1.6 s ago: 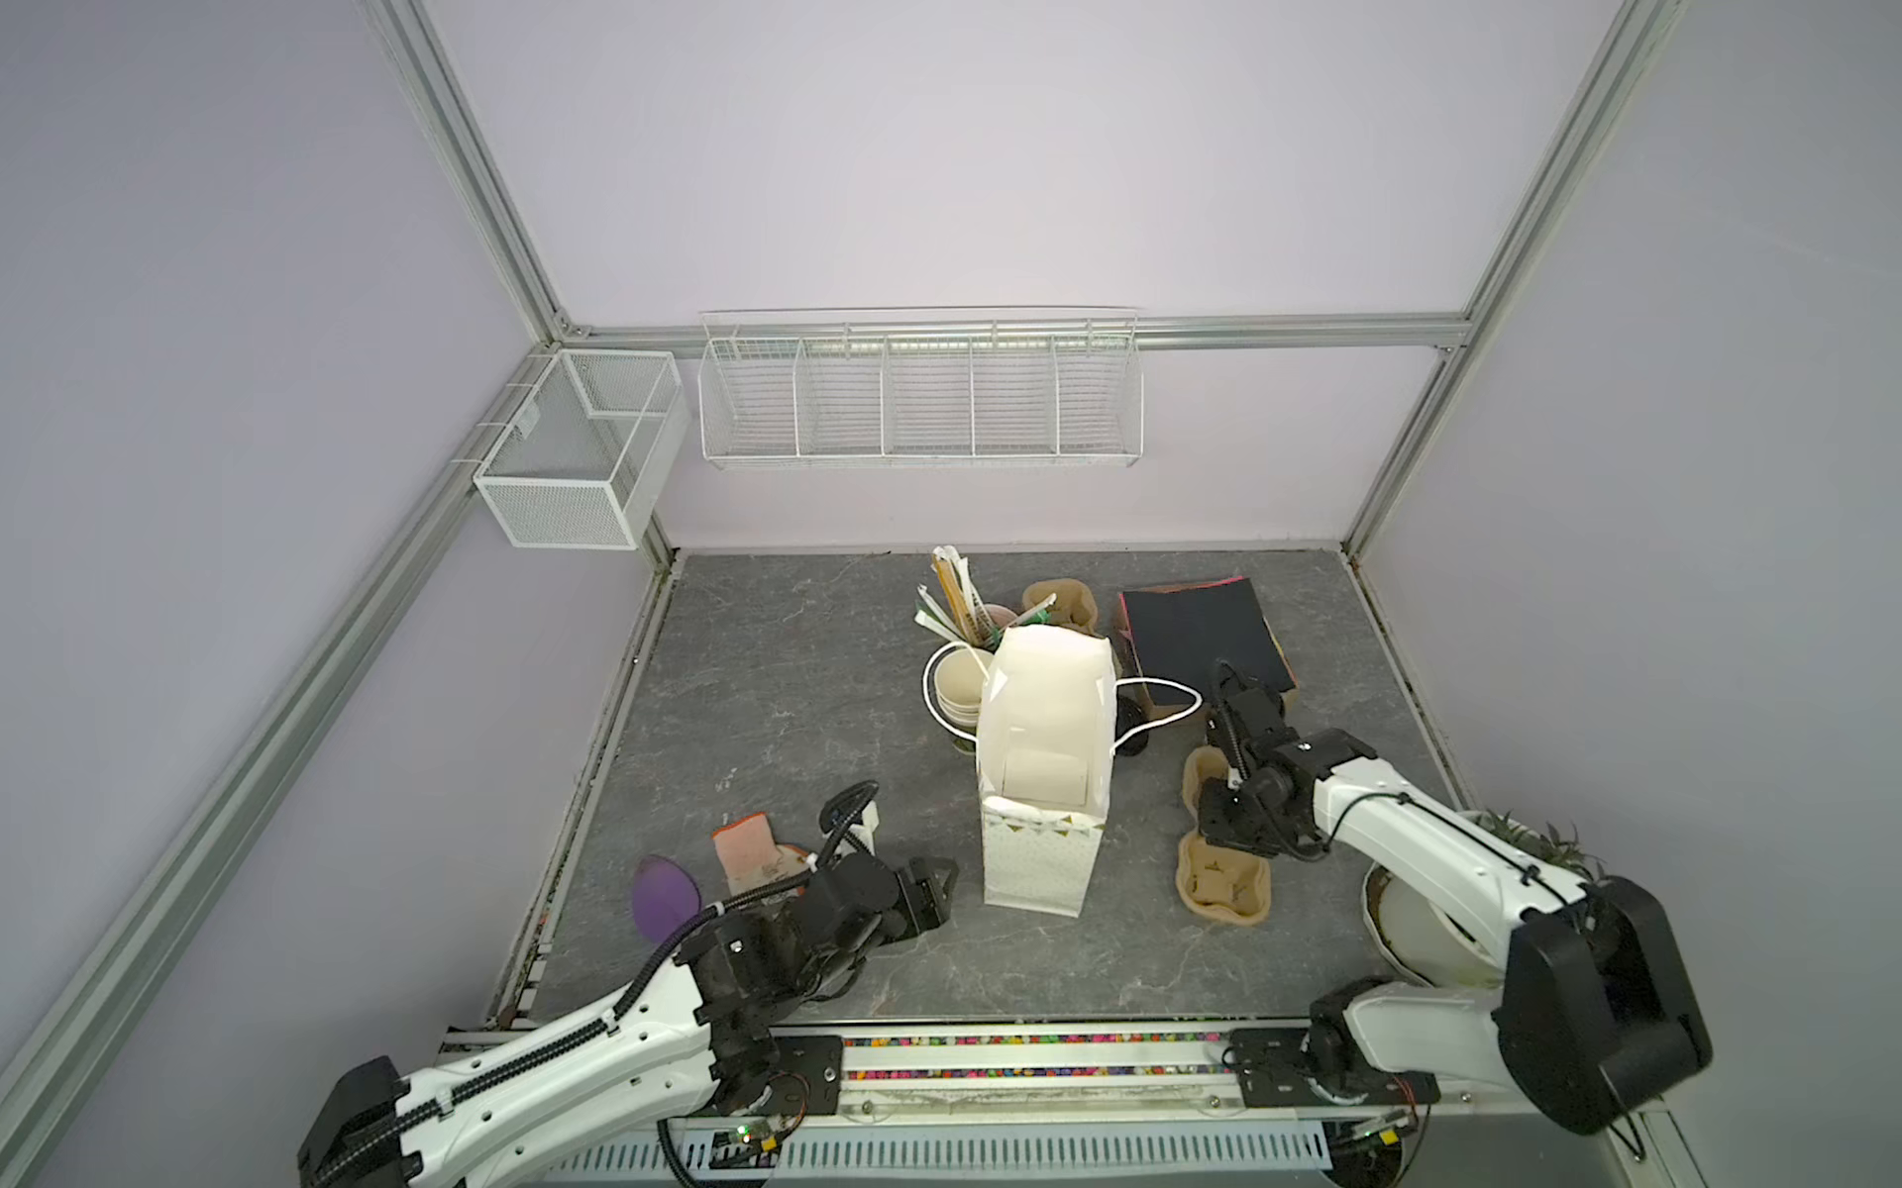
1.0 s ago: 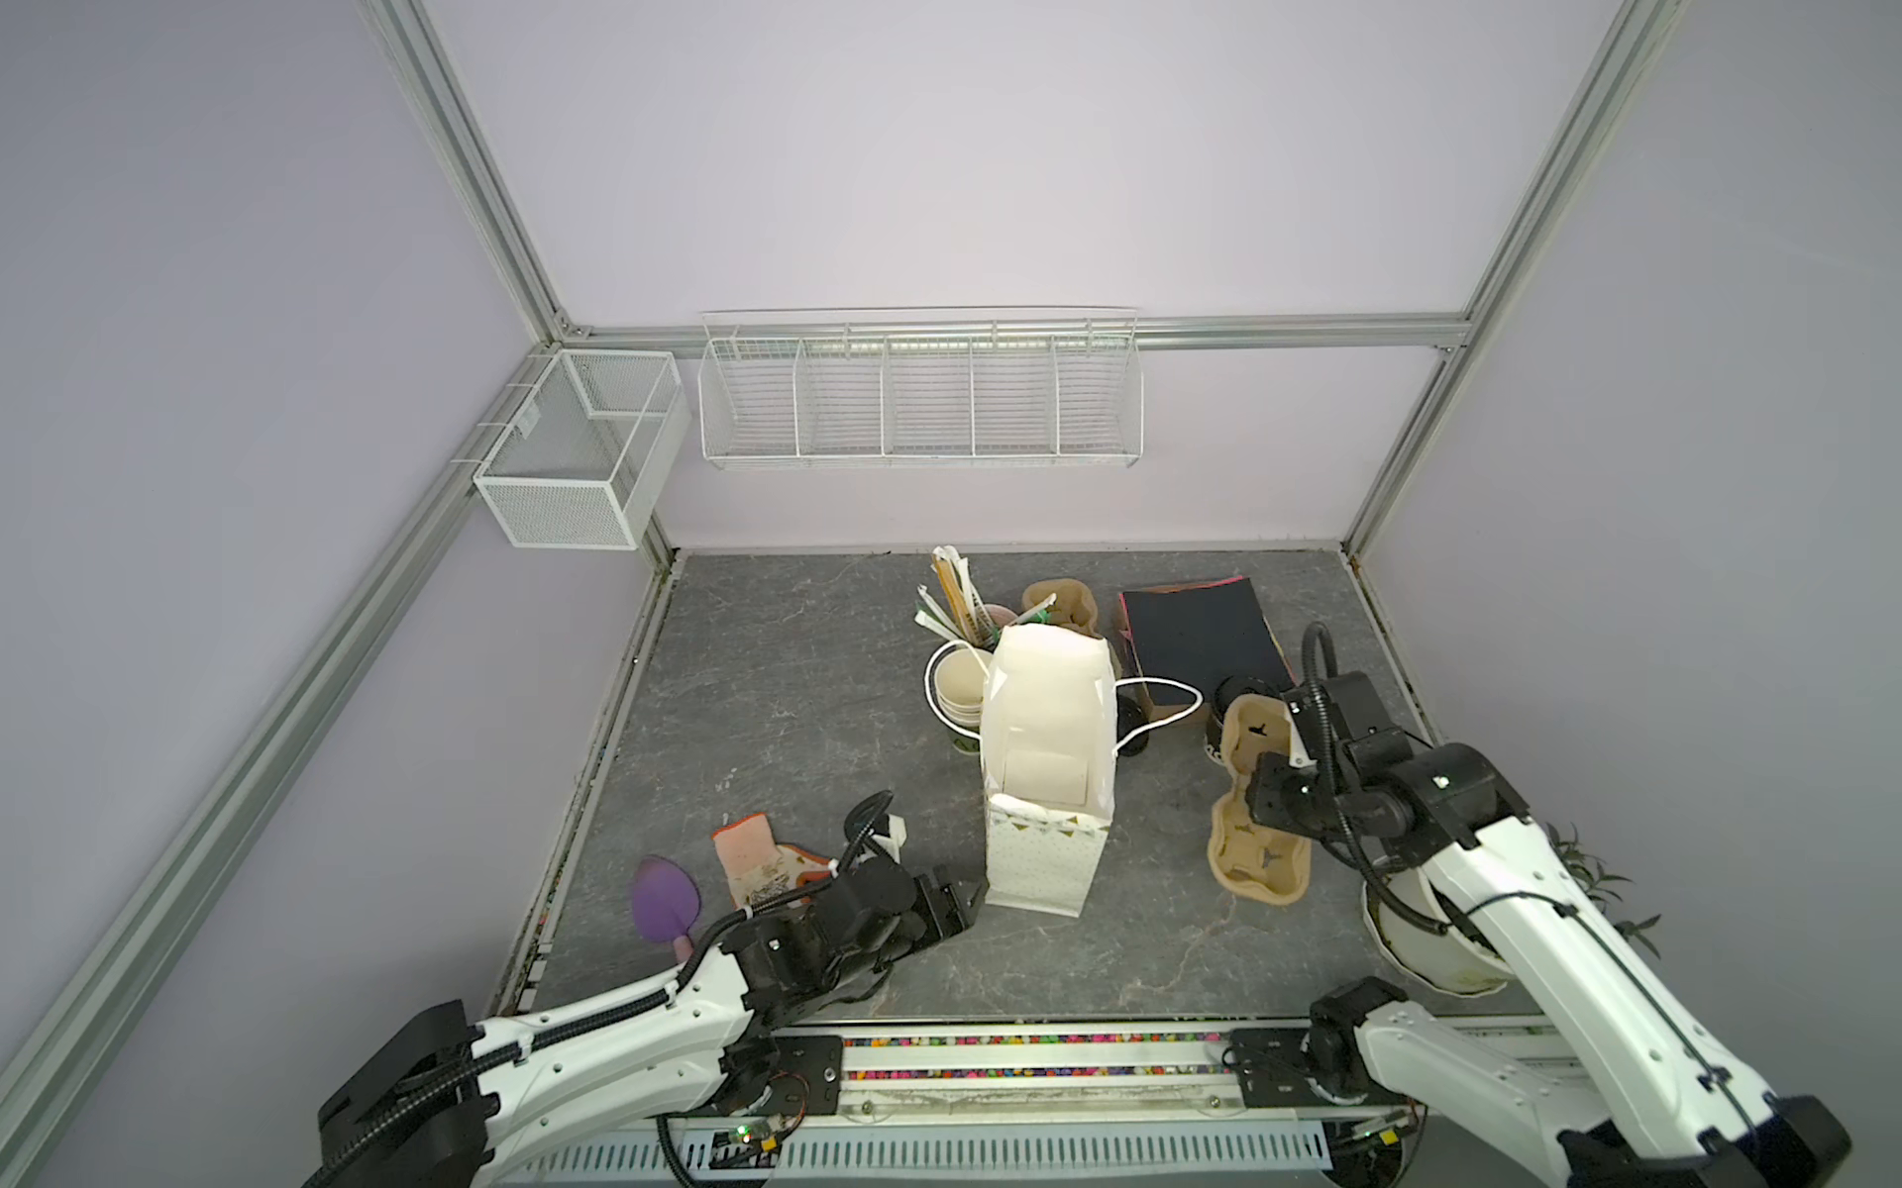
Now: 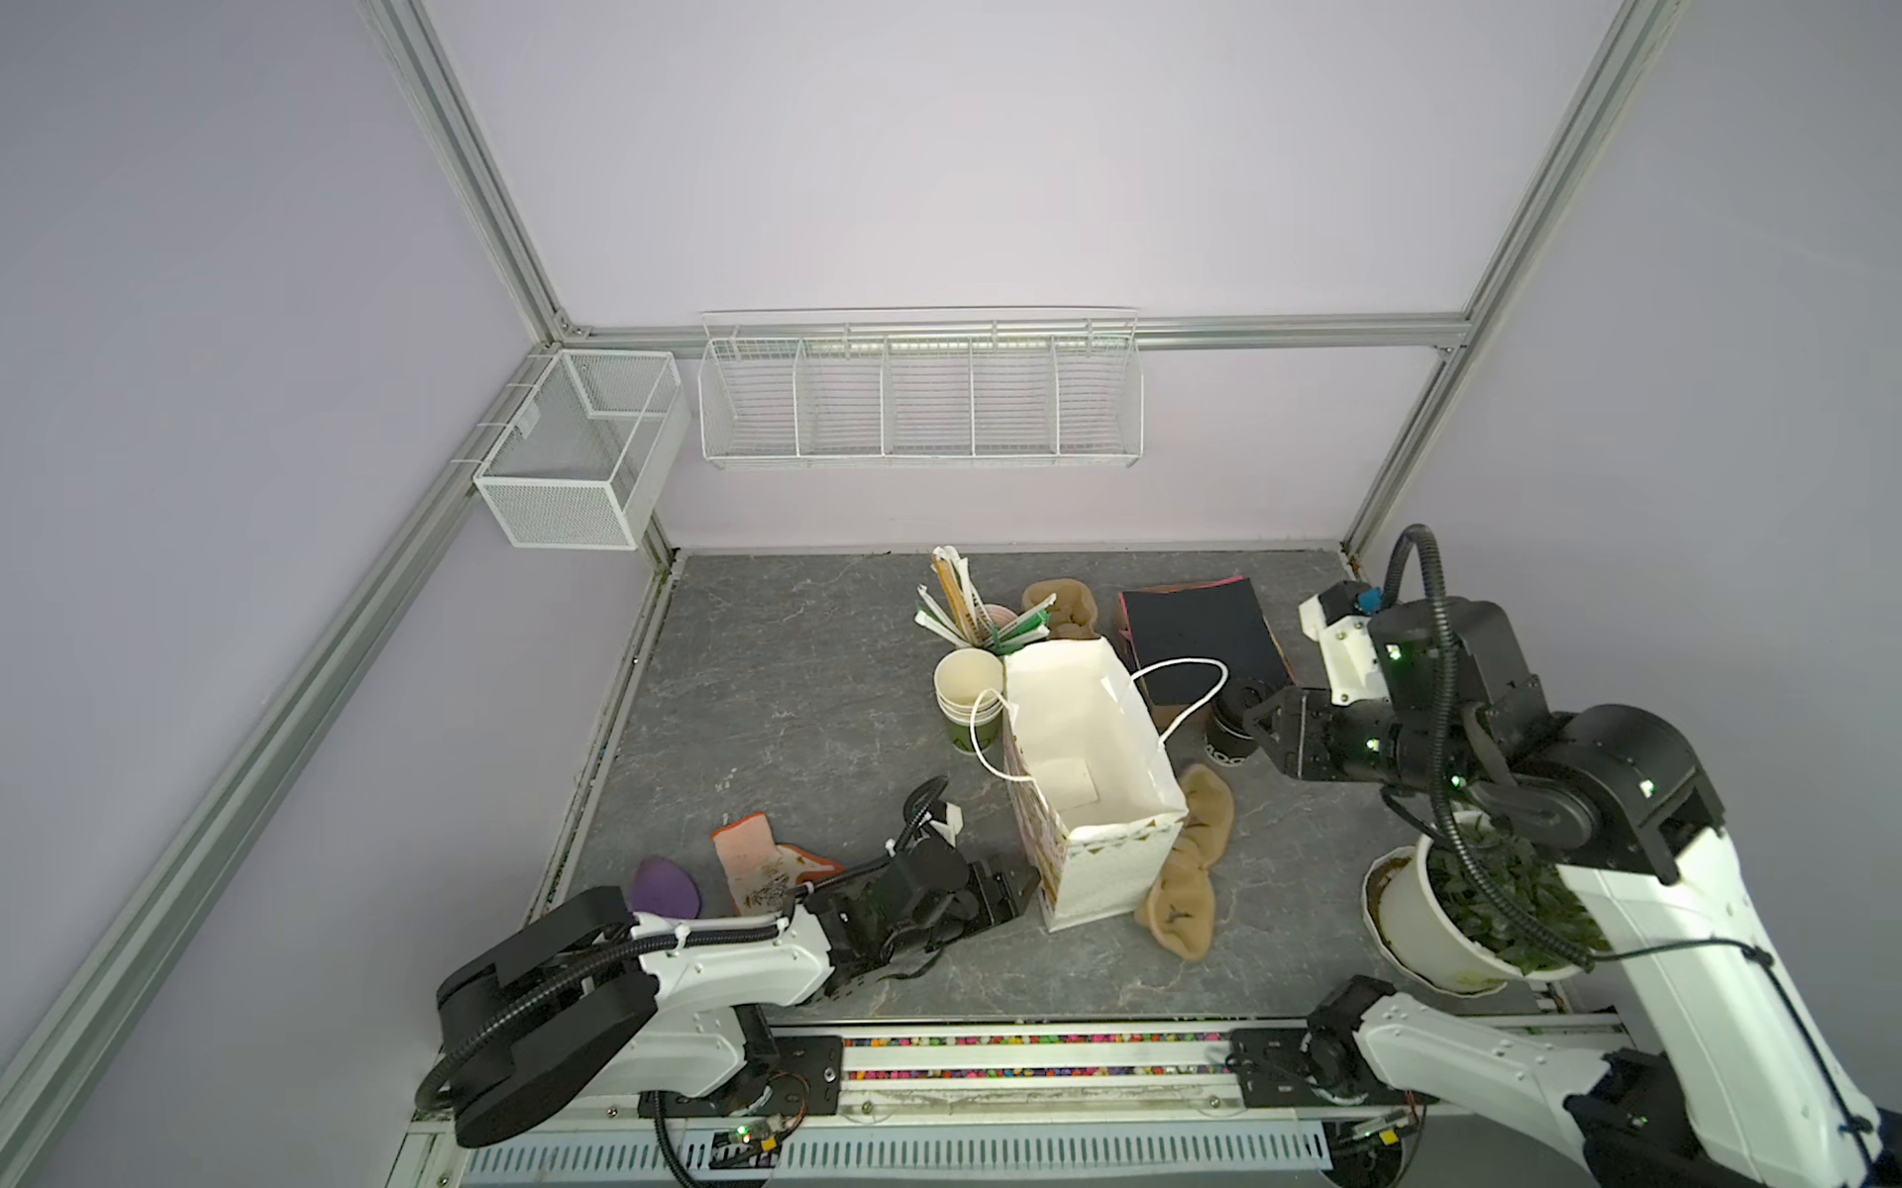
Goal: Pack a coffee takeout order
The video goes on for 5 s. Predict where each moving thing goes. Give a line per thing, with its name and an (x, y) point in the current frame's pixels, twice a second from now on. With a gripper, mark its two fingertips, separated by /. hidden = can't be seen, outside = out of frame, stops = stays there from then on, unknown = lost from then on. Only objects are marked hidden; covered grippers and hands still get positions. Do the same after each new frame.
brown pulp cup carrier: (1189, 864) (1199, 876) (1207, 885) (1207, 885) (1207, 885) (1205, 881) (1220, 877) (1273, 827) (1305, 761) (1220, 693) (1102, 699)
robot's left gripper: (988, 898)/(1036, 877) (904, 846)/(955, 827) (821, 787)/(897, 778) (724, 771)/(816, 769) stops
robot's right gripper: (1245, 720)/(1273, 721) (1232, 825)/(1273, 827) (1182, 865)/(1223, 865) (1172, 871)/(1208, 867) (1177, 874)/(1210, 869) (1176, 871)/(1202, 867) (1194, 864)/(1219, 863) (1252, 818)/(1280, 819) (1301, 746)/(1331, 747) (1207, 679)/(1234, 678) (1077, 690)/(1103, 685)

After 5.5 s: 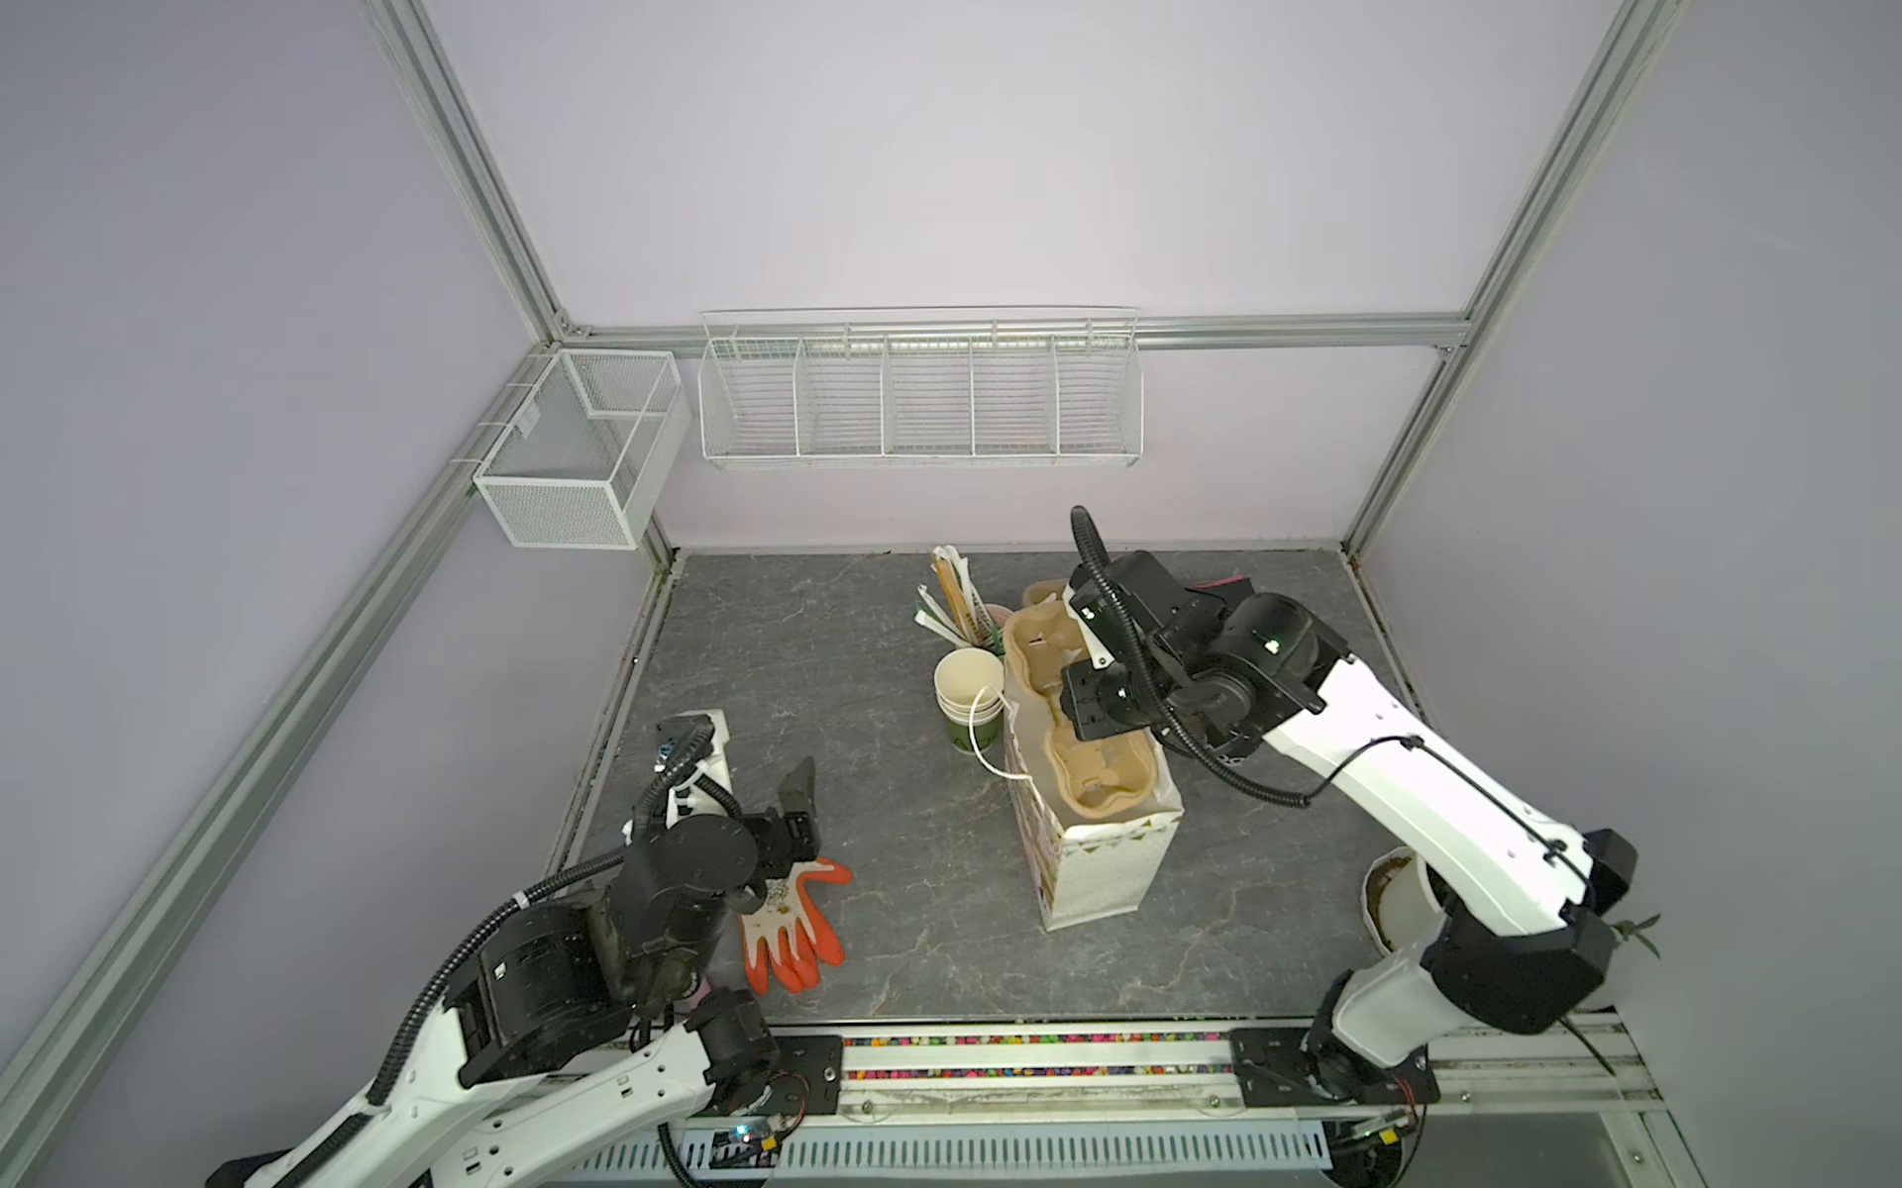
brown pulp cup carrier: (1082, 707) (1091, 742) (1094, 757) (1091, 771) (1092, 796) (1096, 820) stops
robot's right gripper: (1064, 705)/(1089, 699) (1074, 740)/(1099, 734) (1077, 754)/(1101, 748) (1072, 772)/(1095, 764) (1069, 803)/(1092, 795) (1068, 828)/(1092, 819) (1050, 820)/(1104, 799) (1033, 750)/(1107, 724) (1064, 671)/(1139, 650) (1239, 635)/(1322, 648) (1268, 686)/(1343, 718)

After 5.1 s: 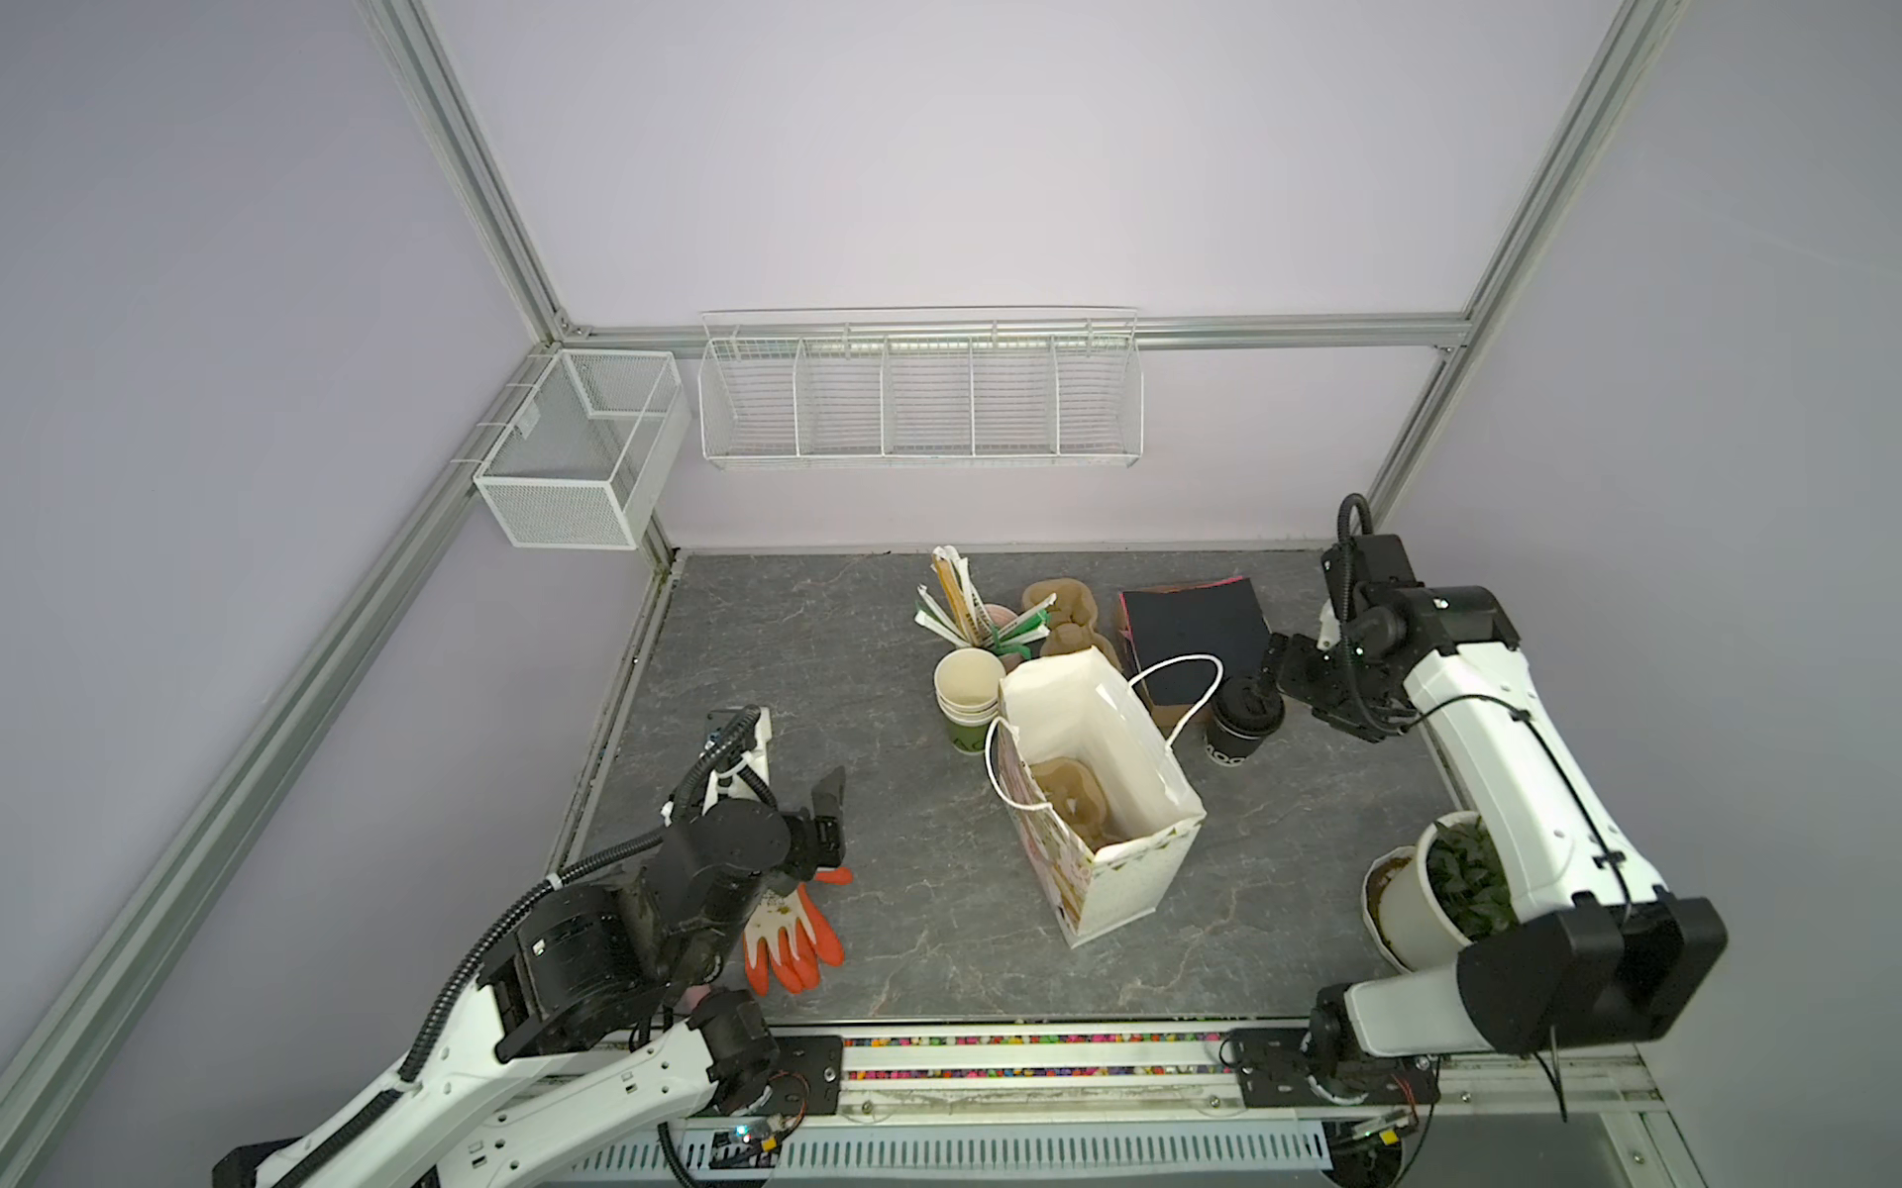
black lidded coffee cup: (1242, 719) (1242, 719) (1242, 719) (1242, 719) (1241, 734) (1236, 772) (1221, 787) (1242, 784) stops
robot's right gripper: (1255, 689)/(1328, 720) (1219, 693)/(1294, 715) (1220, 705)/(1287, 717) (1224, 709)/(1287, 718) (1224, 718)/(1280, 727) (1220, 746)/(1277, 753) (1214, 759)/(1275, 765) (1213, 766)/(1292, 774) (1221, 764)/(1296, 775) (1215, 782)/(1289, 792) (1207, 778)/(1282, 786)

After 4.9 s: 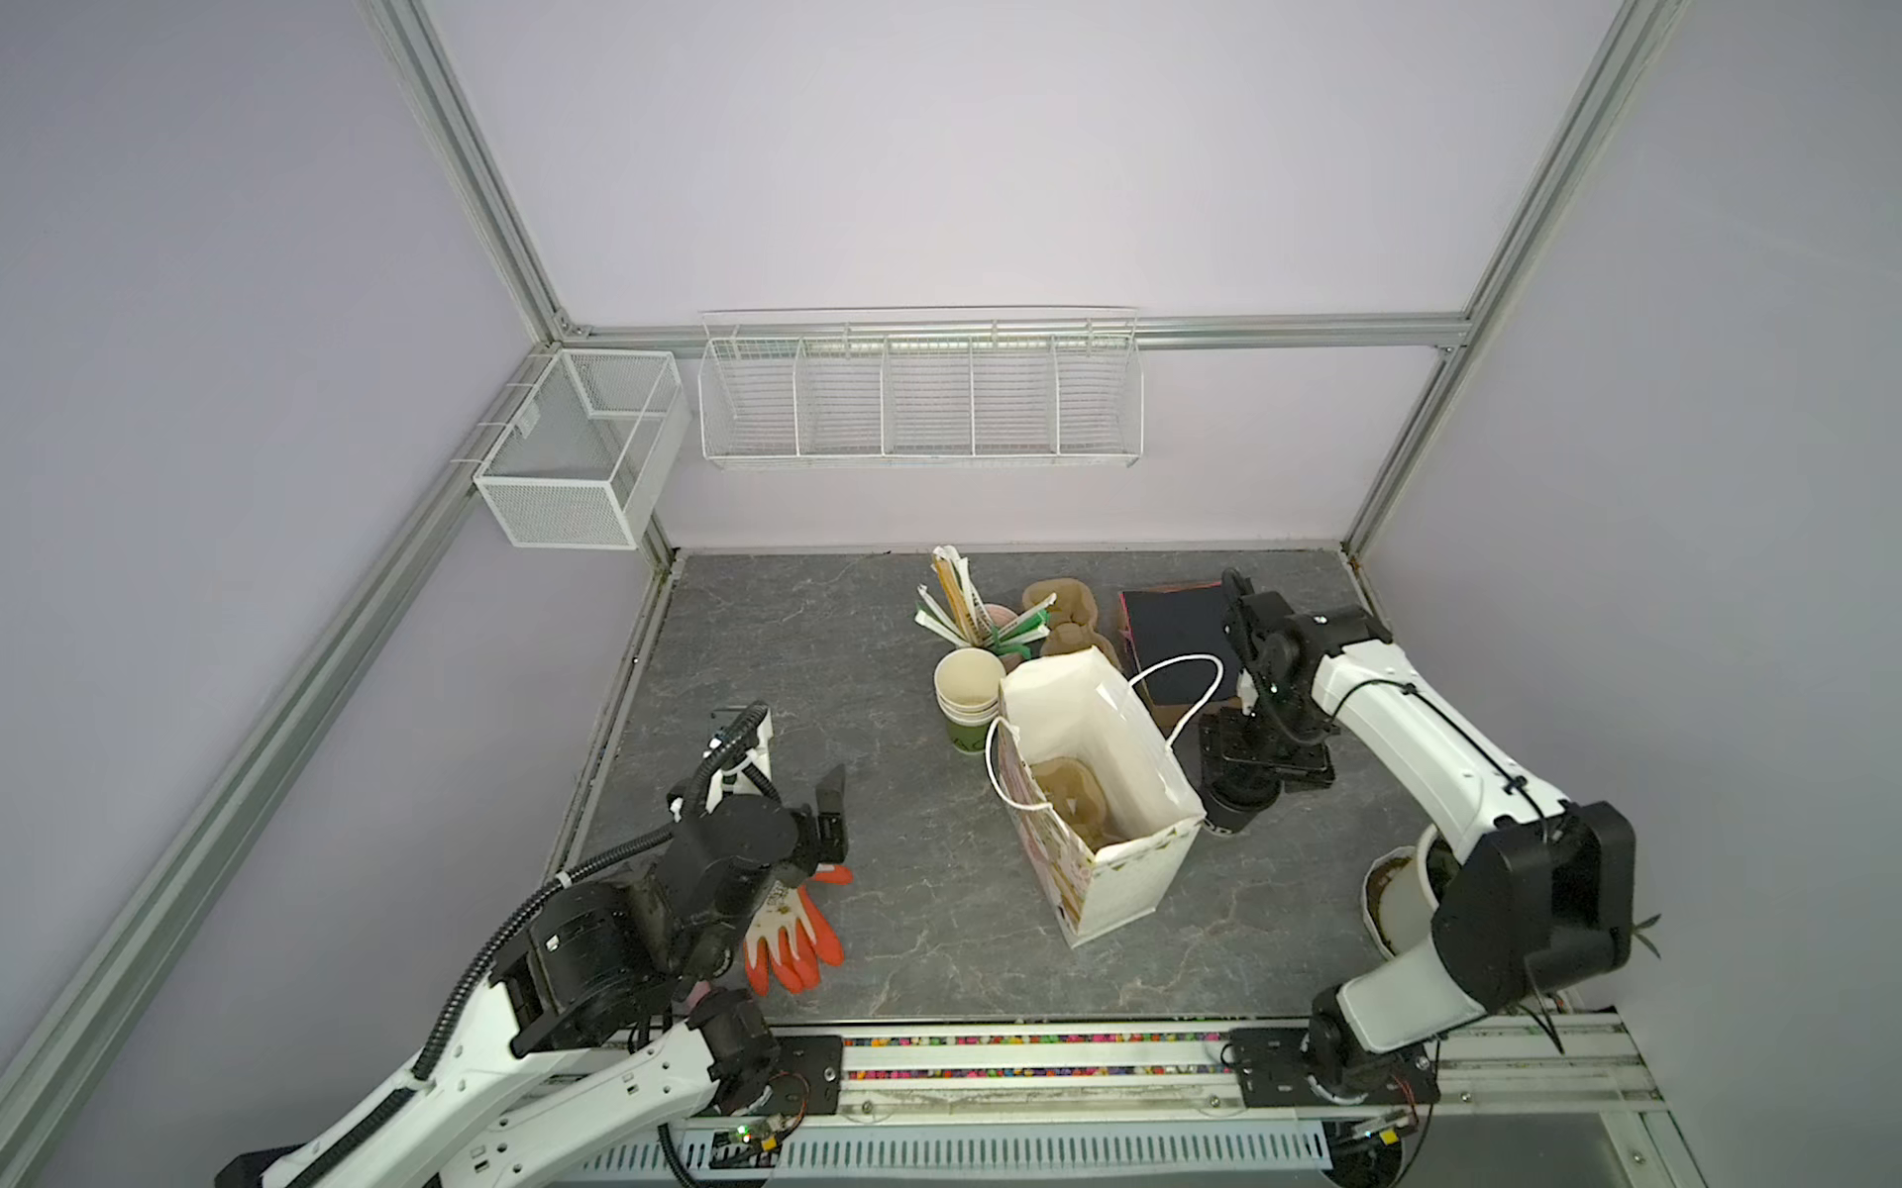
black lidded coffee cup: (1239, 787) (1239, 790) (1239, 792) (1239, 793) (1248, 793) (1263, 793) (1244, 742) (1225, 690) (1207, 639) (1198, 645) (1103, 703)
robot's right gripper: (1209, 779)/(1283, 788) (1201, 773)/(1282, 782) (1202, 762)/(1280, 773) (1211, 776)/(1276, 785) (1216, 777)/(1277, 787) (1242, 778)/(1303, 789) (1286, 729)/(1355, 741) (1260, 668)/(1325, 671) (1224, 648)/(1287, 641) (1213, 652)/(1277, 640) (1094, 709)/(1158, 687)

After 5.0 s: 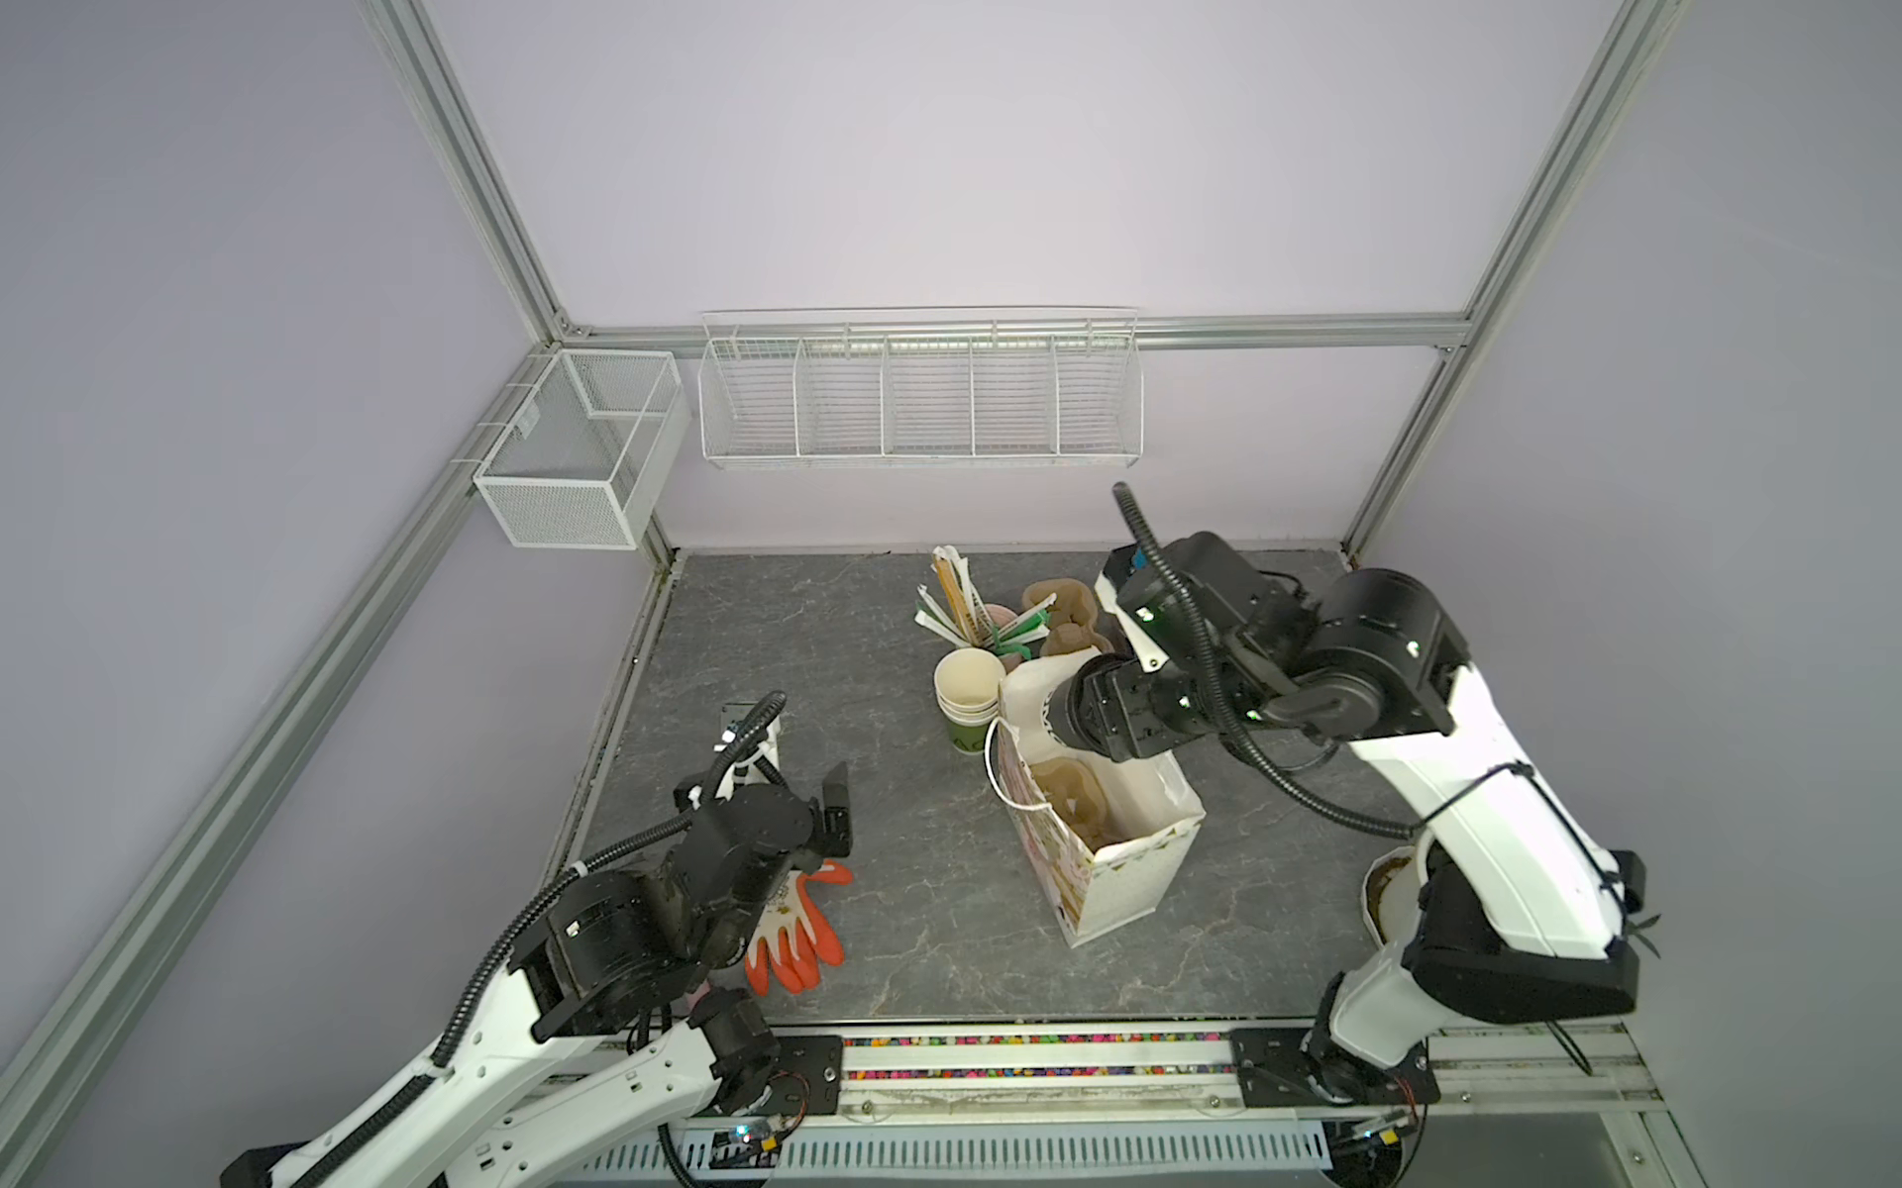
black lidded coffee cup: (1097, 707) (1106, 763) (1109, 787) (1114, 805) (1117, 817) (1111, 823) stops
robot's right gripper: (1088, 715)/(1151, 692) (1081, 767)/(1141, 739) (1085, 796)/(1142, 767) (1095, 819)/(1152, 791) (1105, 843)/(1164, 818) (1089, 845)/(1148, 822) (1081, 848)/(1139, 826) stops

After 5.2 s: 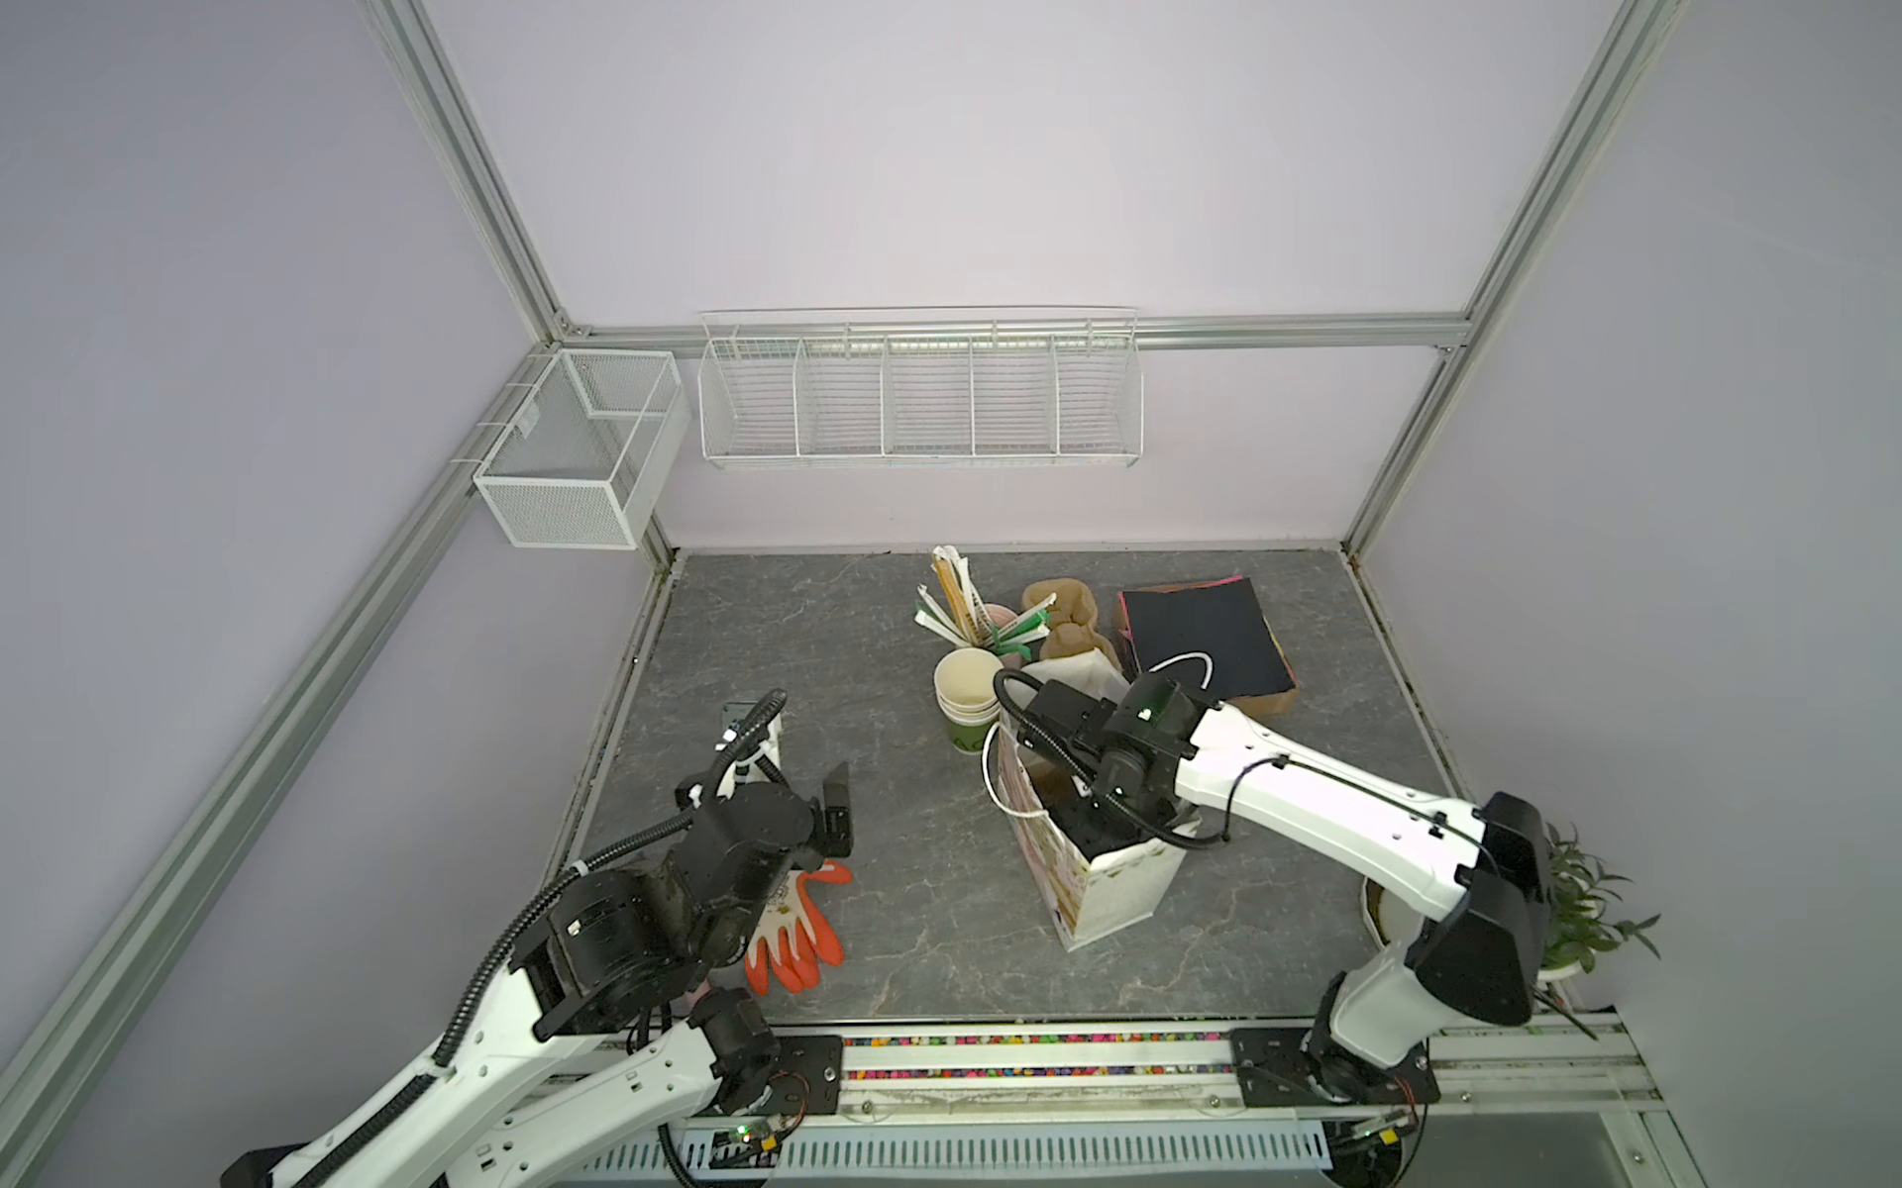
white paper bag: (1094, 802) (1094, 802) (1097, 802) (1097, 802) (1097, 802) (1097, 802) (1097, 802) (1091, 805) (1085, 808) (1111, 816) (1138, 814)
brown pulp cup carrier: (1088, 820) (1088, 820) (1088, 820) (1088, 820) (1088, 820) (1088, 820) (1088, 820) (1076, 826) (1073, 829) (1105, 839) (1138, 841)
black lidded coffee cup: (1106, 838) (1106, 840) (1107, 841) (1108, 843) (1108, 843) (1108, 843) (1108, 843) (1100, 843) (1097, 841) (1130, 852) (1168, 852)
robot's right gripper: (1074, 860)/(1132, 839) (1072, 868)/(1129, 847) (1071, 873)/(1127, 853) (1073, 877)/(1129, 857) (1073, 882)/(1128, 861) (1073, 883)/(1129, 862) (1070, 881)/(1131, 857) (1057, 878)/(1127, 850) (1047, 859)/(1124, 829) (1055, 834)/(1124, 807) (1064, 821)/(1132, 798)

